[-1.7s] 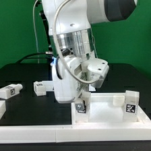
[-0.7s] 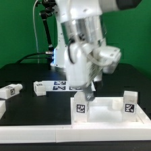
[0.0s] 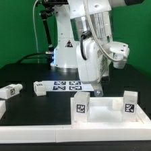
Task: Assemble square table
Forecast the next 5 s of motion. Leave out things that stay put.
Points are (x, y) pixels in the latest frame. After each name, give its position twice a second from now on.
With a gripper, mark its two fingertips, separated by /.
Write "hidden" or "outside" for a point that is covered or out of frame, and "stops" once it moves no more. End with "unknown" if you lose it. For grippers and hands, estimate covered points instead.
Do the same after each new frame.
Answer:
white square tabletop: (108, 114) (108, 114) (108, 114) (108, 114) (108, 114) (108, 114) (108, 114) (108, 114) (108, 114) (104, 113) (96, 111)
white table leg: (82, 109) (82, 109) (82, 109) (82, 109) (82, 109) (82, 109) (82, 109) (82, 109) (82, 109) (83, 108) (86, 106)
white table leg: (130, 108) (130, 108) (130, 108) (130, 108) (130, 108) (130, 108) (130, 108) (130, 108) (130, 108) (128, 106) (123, 100)
gripper: (105, 84)/(101, 94) (100, 88)/(97, 97) (102, 93)/(99, 99) (95, 92)/(98, 98) (88, 94)/(94, 99) (89, 98)/(92, 104) (97, 103)/(100, 111) (97, 104)/(98, 107) (97, 105)/(98, 106) (97, 104)/(97, 105) (77, 103)/(78, 103)

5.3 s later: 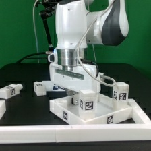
white square tabletop: (91, 109) (87, 107) (88, 106) (82, 104) (74, 101) (82, 105) (90, 107) (103, 110) (104, 112) (101, 113) (101, 113)
white table leg: (87, 105) (106, 102) (111, 97) (109, 92) (101, 87) (106, 87) (110, 89) (117, 90) (119, 91) stops
white table leg: (121, 97) (114, 89) (100, 85) (88, 83) hidden (71, 86) (73, 87) (79, 90) (80, 91) stops
gripper: (72, 103)/(73, 103) (63, 104)/(64, 104) (57, 107)/(59, 107) (55, 108)/(57, 108) (58, 109)/(59, 108) (78, 115)/(78, 114) (82, 116)/(82, 116) (104, 122)/(104, 121) (105, 123)/(105, 122) (105, 124)/(103, 117) (105, 124)/(102, 115)

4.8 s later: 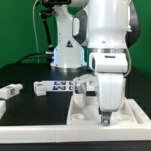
gripper: (105, 124)/(102, 115) (105, 124)/(102, 115) (94, 100)/(93, 94) (84, 86)/(92, 83) (65, 76)/(81, 75) (41, 76)/(63, 74) (37, 79)/(57, 74) (43, 83)/(62, 77) (33, 83)/(52, 78) (35, 85)/(54, 80) (30, 86)/(48, 84)

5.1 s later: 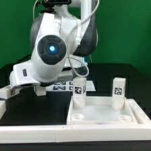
white table leg: (40, 88) (41, 88) (42, 86) (44, 60) (45, 59) (50, 34) (73, 36) (92, 37) (98, 40) (116, 49) (118, 59)
gripper: (30, 87)/(48, 84) (35, 86)/(43, 85) (36, 83)/(44, 82) (39, 55)/(48, 53) (39, 55)/(47, 54) (44, 32)/(54, 31) (60, 35)/(70, 34) (86, 35)/(98, 35) (86, 37)/(98, 37) (119, 49)/(132, 48) (119, 53)/(132, 52)

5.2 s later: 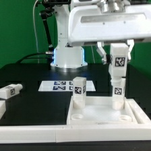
white table leg: (118, 64) (120, 73) (124, 90) (127, 92) (127, 94) (128, 97) (128, 98) (128, 99) (129, 102) (130, 104) (130, 104)
gripper: (110, 63)/(123, 62) (111, 69)/(124, 68) (115, 90)/(127, 90) (118, 89)/(130, 88) (120, 91)/(131, 90) (120, 95)/(132, 94) (120, 95)/(132, 94) (120, 96)/(132, 96) (120, 100)/(131, 99) (120, 102)/(135, 100) (115, 102)/(140, 100)

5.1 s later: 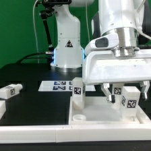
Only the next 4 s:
white square tabletop: (102, 113) (102, 113) (102, 113) (102, 113) (102, 113) (104, 114) stops
white table leg: (130, 105) (130, 105) (130, 105) (129, 105) (128, 105) (131, 105) (132, 105) stops
gripper: (115, 102)/(140, 100) (116, 91)/(142, 89) (118, 93)/(144, 89) (114, 99)/(142, 95) (122, 98)/(135, 97) (125, 96)/(138, 99) (125, 95)/(133, 101) (120, 92)/(141, 101) (117, 94)/(147, 100)

